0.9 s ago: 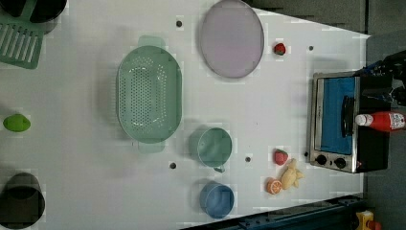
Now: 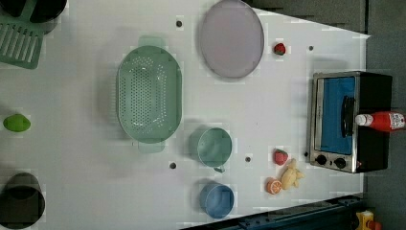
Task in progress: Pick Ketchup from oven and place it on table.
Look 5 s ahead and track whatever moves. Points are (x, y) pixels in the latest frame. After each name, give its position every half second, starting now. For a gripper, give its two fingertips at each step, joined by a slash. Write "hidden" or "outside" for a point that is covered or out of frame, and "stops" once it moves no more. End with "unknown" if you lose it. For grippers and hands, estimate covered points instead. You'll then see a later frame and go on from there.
red ketchup bottle: (383, 121) (383, 121) (383, 121) (384, 120) (385, 118) (387, 118) (387, 92) (325, 98) (279, 115) (274, 116) (264, 119)
black robot gripper: outside outside (387, 111)/(391, 134) (388, 110)/(390, 132) (389, 109)/(389, 130) (391, 108)/(390, 128) (390, 80)/(395, 103) (328, 84)/(341, 105) (279, 102)/(293, 121) (279, 105)/(287, 123) (274, 99)/(284, 120)

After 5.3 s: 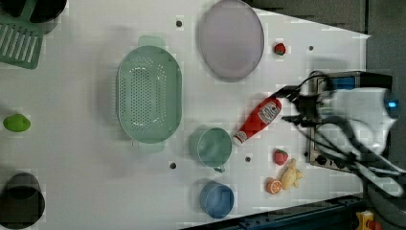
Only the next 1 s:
black robot gripper: (271, 96)/(282, 118) (314, 83)/(326, 110) (357, 70)/(371, 102)

